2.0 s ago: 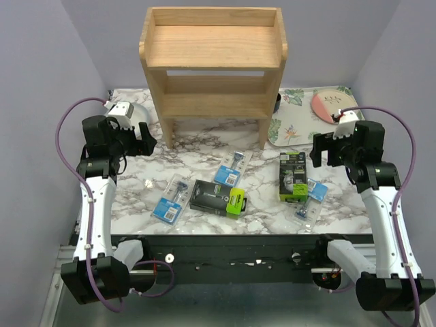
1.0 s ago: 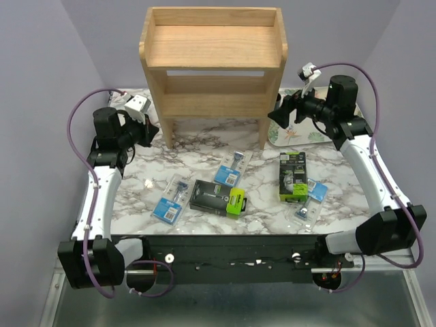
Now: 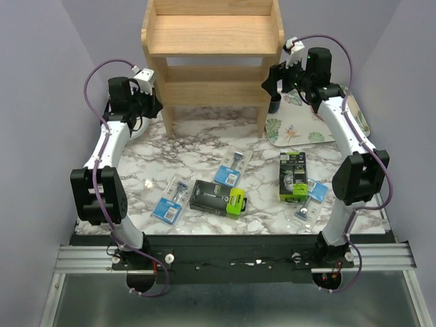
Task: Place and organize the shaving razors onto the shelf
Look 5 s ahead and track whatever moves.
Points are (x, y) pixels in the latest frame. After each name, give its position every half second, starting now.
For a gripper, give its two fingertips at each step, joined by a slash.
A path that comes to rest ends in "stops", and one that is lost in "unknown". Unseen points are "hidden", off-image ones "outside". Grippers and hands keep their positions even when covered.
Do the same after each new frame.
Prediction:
black and green razor box: (293, 177) (293, 177) (293, 177) (292, 177) (286, 176) (276, 177) (264, 175) stops
robot's left gripper: (163, 106)/(163, 106) (150, 141)/(165, 140) (173, 157)/(186, 156) (182, 157)/(193, 157) (209, 158)/(220, 160) (241, 154)/(254, 155) (245, 155)/(260, 157) (250, 164)/(264, 166) (254, 169)/(271, 175) (255, 173)/(272, 183) (247, 181)/(264, 191)
robot's right gripper: (264, 85)/(280, 76) (288, 131)/(309, 126) (298, 157)/(316, 163) (290, 163)/(303, 172) (289, 160)/(300, 169) (280, 162)/(290, 172) (269, 160)/(279, 170) (269, 157)/(279, 168) (271, 156)/(280, 168) (280, 150)/(289, 163) (282, 153)/(290, 166)

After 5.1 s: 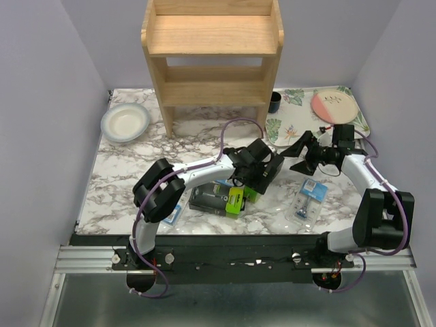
black and green razor box: (264, 177) (260, 169) (242, 149) (207, 128) (185, 113) (180, 106) (175, 99) (175, 96) (175, 87) (177, 80) (177, 80)
robot's left gripper: (247, 183)/(264, 193) (248, 181)/(257, 188) (217, 151)/(226, 155) (203, 145)/(206, 146) (185, 130)/(186, 127) (180, 119)/(179, 111) (178, 115)/(177, 103) (177, 114)/(176, 101) (168, 124)/(168, 110) (160, 142)/(163, 129) (162, 167)/(171, 154)
robot's right gripper: (282, 154)/(290, 167) (283, 154)/(293, 167) (286, 133)/(301, 138) (253, 133)/(267, 124) (234, 139)/(245, 127) (211, 142)/(219, 127) (187, 125)/(187, 125) (178, 122)/(178, 122) (176, 105)/(176, 105) (173, 96)/(173, 96) (208, 150)/(215, 131)

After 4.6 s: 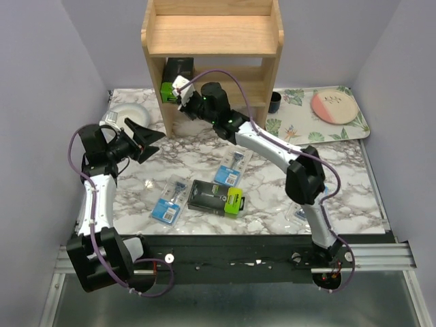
black and green razor box: (216, 198) (216, 198) (216, 199) (214, 199) (210, 200) (208, 199) (202, 199) (197, 198) (197, 198) (202, 197) (209, 190)
blue razor blister pack: (232, 168) (232, 168) (232, 168) (233, 167) (236, 166) (237, 165) (238, 165) (238, 166) (238, 167) (239, 164) (240, 160)
robot's left gripper: (159, 146)/(164, 134) (171, 181)/(179, 168) (195, 216)/(206, 205) (196, 200)/(206, 190) (196, 194)/(205, 187) (191, 194)/(197, 188) (190, 193)/(198, 187) (188, 189)/(200, 180) (188, 192)/(199, 182) (190, 194)/(198, 187) (199, 185)/(203, 178)
robot's right gripper: (177, 102)/(177, 102) (217, 175)/(222, 158) (220, 198)/(225, 186) (217, 200)/(221, 190) (217, 201)/(221, 192) (222, 202)/(231, 199) (206, 200)/(217, 201) (205, 200)/(208, 201) (207, 190)/(207, 190) (218, 195)/(228, 193) (219, 193)/(229, 196)

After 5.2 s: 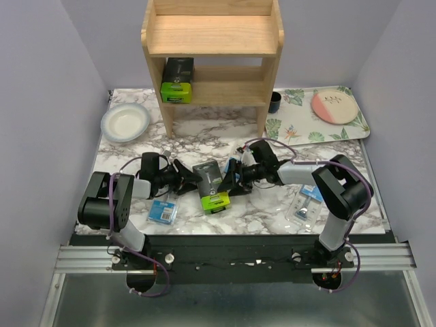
black and green razor box: (211, 187) (203, 187) (201, 186) (199, 185) (198, 187) (215, 169) (234, 129) (242, 107) (247, 97) (248, 95) (253, 91)
blue razor blister pack: (166, 200) (163, 203) (161, 204) stops
robot's left gripper: (196, 186)/(201, 178) (184, 188)/(191, 181) (180, 184)/(184, 179) (181, 180)/(181, 180) (178, 184)/(178, 184) (171, 177)/(178, 170) (184, 149)/(195, 151) (213, 152)/(213, 152) (231, 136)/(231, 136) (242, 126)/(242, 126) (248, 119)/(248, 119)
robot's right gripper: (218, 190)/(228, 194) (221, 188)/(231, 193) (220, 189)/(231, 193) (216, 190)/(226, 194) (202, 194)/(213, 197) (216, 188)/(223, 189) (243, 138)/(248, 140) (245, 117)/(251, 122) (249, 108)/(253, 115) (250, 104)/(254, 113) (254, 102)/(258, 112)

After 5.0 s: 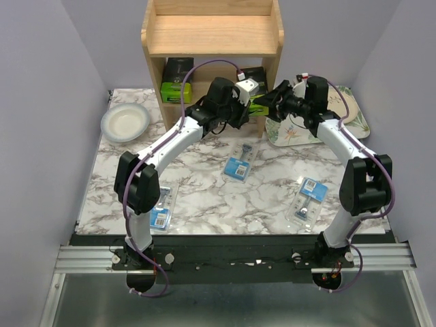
black and green razor box: (253, 91) (253, 88) (252, 83) stops
blue razor blister pack: (308, 203) (308, 203) (308, 203) (308, 203) (308, 203) (308, 203) (308, 203) (308, 203) (305, 201) (304, 147) (277, 73)
robot's left gripper: (248, 119)/(248, 119) (247, 114)/(247, 114) (252, 104)/(252, 104) (251, 110)/(251, 110) (221, 157)/(232, 167) (220, 168)/(231, 181) (214, 169)/(227, 180) (215, 168)/(229, 177) (216, 167)/(230, 175) (213, 161)/(228, 170) (207, 150)/(222, 159)
robot's right gripper: (254, 102)/(258, 112) (256, 103)/(261, 113) (265, 112)/(270, 122) (273, 121)/(278, 131) (275, 148)/(284, 154) (298, 178)/(304, 170) (291, 182)/(305, 184) (297, 205)/(308, 209) (302, 200)/(309, 202) (307, 156)/(307, 156) (277, 70)/(277, 70)

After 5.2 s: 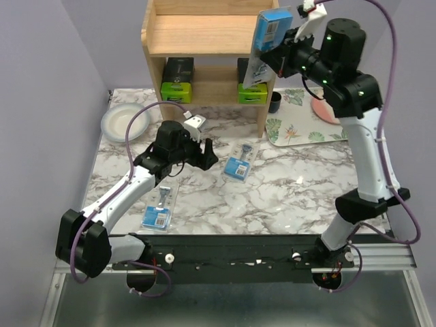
blue razor blister pack: (267, 48) (250, 31) (253, 25) (255, 39) (257, 40) (257, 40) (259, 38) (261, 35) stops
robot's left gripper: (203, 151)/(218, 159) (193, 153)/(208, 157) (194, 152)/(209, 156) (190, 148)/(204, 152) (217, 87)/(230, 95) (235, 53)/(235, 53) (246, 46)/(246, 46) (245, 39)/(245, 39) (243, 38)/(243, 38) (243, 35)/(243, 35) (244, 32)/(244, 32)
robot's right gripper: (266, 55)/(266, 55) (250, 38)/(250, 38) (254, 29)/(258, 28) (251, 25)/(261, 23) outside (308, 44)/(308, 44) (289, 50)/(289, 50) (281, 50)/(281, 50) (281, 53)/(282, 53) (281, 68)/(282, 68) (266, 69)/(267, 69)

